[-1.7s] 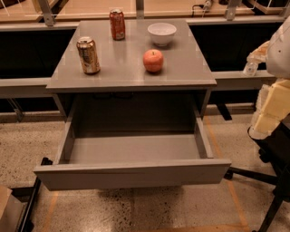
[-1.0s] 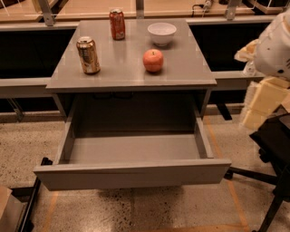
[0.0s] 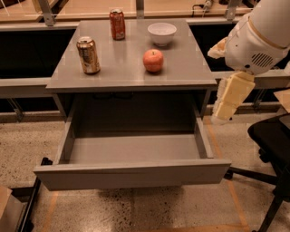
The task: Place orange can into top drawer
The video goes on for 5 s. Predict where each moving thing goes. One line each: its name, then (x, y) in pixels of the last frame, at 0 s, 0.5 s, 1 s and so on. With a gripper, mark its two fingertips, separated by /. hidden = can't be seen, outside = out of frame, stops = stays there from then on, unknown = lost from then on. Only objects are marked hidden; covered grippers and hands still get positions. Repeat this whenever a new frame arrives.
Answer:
robot gripper: (217, 122)/(208, 54) (188, 107)/(184, 44) (159, 92)/(159, 34) (154, 89)/(156, 33) (144, 88)/(148, 36) (139, 83)/(145, 35) (134, 79)/(141, 35) (126, 79)/(134, 36) (111, 74)/(120, 34) (97, 71)/(105, 34) (85, 71)/(92, 34)

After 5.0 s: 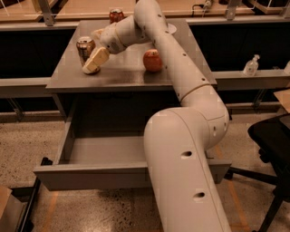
orange can: (88, 55) (85, 56) (88, 56) (96, 55) (111, 55) (123, 72) (126, 87) (126, 95) (130, 115) (134, 131) (137, 135)
robot gripper: (85, 71)/(92, 34) (77, 67)/(85, 37) (79, 63)/(87, 39) (88, 61)/(95, 39) (102, 62)/(110, 38) (114, 80)/(123, 54) (117, 96)/(126, 69) (117, 104)/(126, 76) (121, 124)/(128, 97) (125, 141)/(131, 113) (126, 149)/(133, 113)

